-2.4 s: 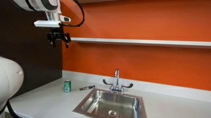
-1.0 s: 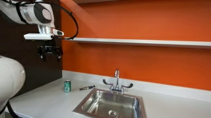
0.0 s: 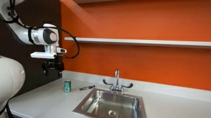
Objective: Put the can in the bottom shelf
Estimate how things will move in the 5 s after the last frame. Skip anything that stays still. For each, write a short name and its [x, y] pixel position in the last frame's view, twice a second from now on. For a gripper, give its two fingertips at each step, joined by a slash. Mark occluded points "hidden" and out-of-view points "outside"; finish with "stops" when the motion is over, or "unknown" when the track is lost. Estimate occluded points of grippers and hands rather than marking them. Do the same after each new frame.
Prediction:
gripper: [60, 76]/[48, 76] [62, 81]/[51, 80] [64, 84]/[53, 83] [68, 87]/[58, 86] [68, 87]/[58, 86] [68, 86]/[59, 85] [70, 85]/[61, 84] [71, 84]/[63, 83] [72, 83]/[64, 83] [73, 84]/[65, 83] [72, 84]/[67, 84]

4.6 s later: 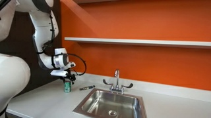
green soda can: [68, 86] [68, 86] [68, 86] [69, 85] [66, 82] [63, 77] [61, 70] [60, 62] [58, 53] [60, 44] [63, 38]
gripper: [73, 84]/[65, 83] [72, 84]/[67, 84] [72, 84]/[67, 84] [72, 84]/[67, 83] [72, 79]/[67, 79] [68, 75]/[63, 75] [65, 71]/[59, 71] [64, 62]/[58, 62] [62, 52]/[57, 52] [65, 41]/[59, 42] [68, 33]/[63, 34]

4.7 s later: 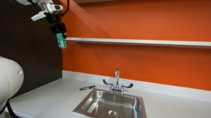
green soda can: [61, 41] [64, 36] [68, 32] [71, 27] [74, 27] [77, 28] [79, 29] [80, 30] [81, 31] [82, 32] [83, 32]
gripper: [66, 38]/[61, 39] [69, 31]/[64, 32] [72, 26]/[67, 28] [76, 25]/[71, 26] [78, 24]/[73, 25] [81, 25]/[76, 27] [83, 27]/[78, 28] [84, 29]/[79, 29] [84, 29]/[80, 30] [85, 30]/[81, 31] [86, 31]/[82, 31]

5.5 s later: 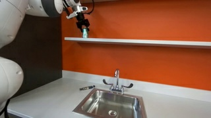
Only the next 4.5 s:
gripper: [89, 31]/[83, 32] [89, 32]/[83, 33] [88, 31]/[82, 32] [86, 29]/[79, 31] [83, 27]/[76, 29] [77, 27]/[70, 29] [68, 30]/[60, 32] [62, 38]/[54, 40] [61, 45]/[53, 46] [61, 45]/[53, 47]

